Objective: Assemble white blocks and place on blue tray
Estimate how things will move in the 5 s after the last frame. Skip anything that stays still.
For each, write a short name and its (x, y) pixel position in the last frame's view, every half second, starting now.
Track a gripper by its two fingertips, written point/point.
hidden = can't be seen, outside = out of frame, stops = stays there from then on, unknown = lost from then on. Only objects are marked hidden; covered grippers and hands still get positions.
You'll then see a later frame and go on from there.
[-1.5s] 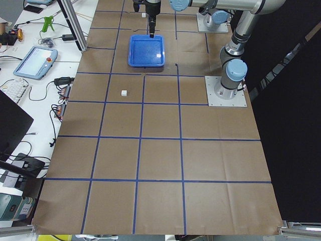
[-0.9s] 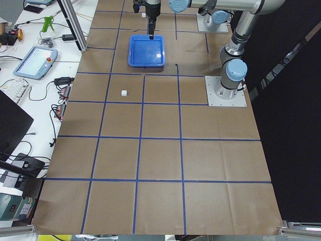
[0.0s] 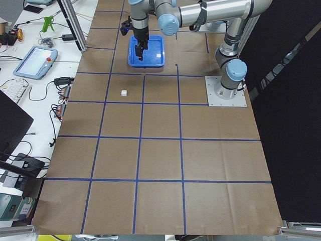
small white block: (124, 93) (124, 93) (124, 93) (124, 93) (124, 93) (124, 93) (124, 93) (124, 88) (124, 78) (127, 63) (130, 53)
robot's left gripper: (141, 60)/(146, 50) (130, 73)/(134, 63) (121, 88)/(124, 78) (116, 94)/(119, 84) (120, 95)/(123, 85) (122, 96)/(124, 87) (124, 96)/(126, 89) (123, 92)/(124, 89) (123, 81)/(126, 78) (124, 63)/(129, 63) (128, 52)/(133, 53)
robot's right gripper: outside outside outside outside outside outside (141, 8)/(131, 7) (144, 13)/(134, 12) (146, 15)/(137, 14) (148, 16)/(138, 15) (149, 17)/(140, 17)

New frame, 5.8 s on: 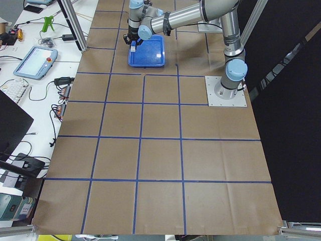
small white block: (133, 49) (139, 51) (145, 53) (150, 54) stops
small white block: hidden hidden hidden (142, 3) (142, 4) hidden hidden hidden hidden (143, 34) (144, 40)
robot's left gripper: (131, 50)/(135, 50) (133, 47)/(138, 47) (143, 53)/(148, 53) (148, 55)/(152, 55) (146, 54)/(154, 53) (142, 50)/(153, 49) (139, 39)/(151, 37) (144, 30)/(156, 27) (151, 26)/(161, 21) (150, 28)/(156, 21) (150, 32)/(155, 24)
robot's right gripper: (148, 18)/(143, 18) (147, 16)/(143, 16) (146, 9)/(142, 9) (144, 5)/(140, 5) (144, 6)/(140, 6) (145, 8)/(141, 8) (145, 10)/(141, 9) (145, 16)/(141, 15) (146, 26)/(141, 26) (145, 37)/(141, 37) (147, 45)/(142, 45)

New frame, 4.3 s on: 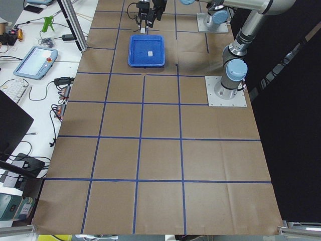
small white block: (143, 31) (144, 37) (145, 44) (147, 47) (149, 49) stops
robot's left gripper: (151, 28)/(158, 22) (149, 31)/(155, 23) (152, 32)/(156, 23) (156, 32)/(157, 22) (159, 34)/(161, 24) (162, 35)/(162, 25) stops
robot's right gripper: (145, 32)/(141, 32) (146, 42)/(142, 41) (148, 48)/(143, 47) (150, 50)/(146, 50) (151, 52)/(147, 51) stops

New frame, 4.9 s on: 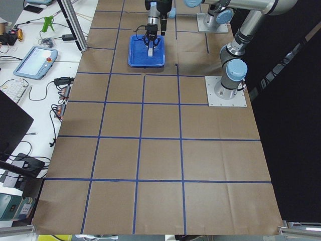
robot's right gripper: (153, 53)/(149, 52) (153, 53)/(149, 52) (153, 53)/(149, 52) (154, 54)/(149, 53) (154, 54)/(149, 53) (153, 54)/(149, 53) (153, 54)/(149, 53) (154, 54)/(148, 53) (155, 53)/(148, 53) (153, 49)/(143, 47) (152, 38)/(141, 36)

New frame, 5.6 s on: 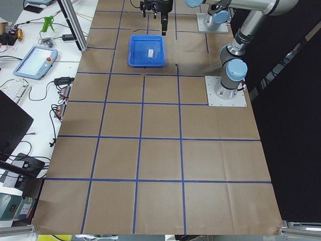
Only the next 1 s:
robot's right gripper: (154, 18)/(145, 16) (152, 3)/outside outside

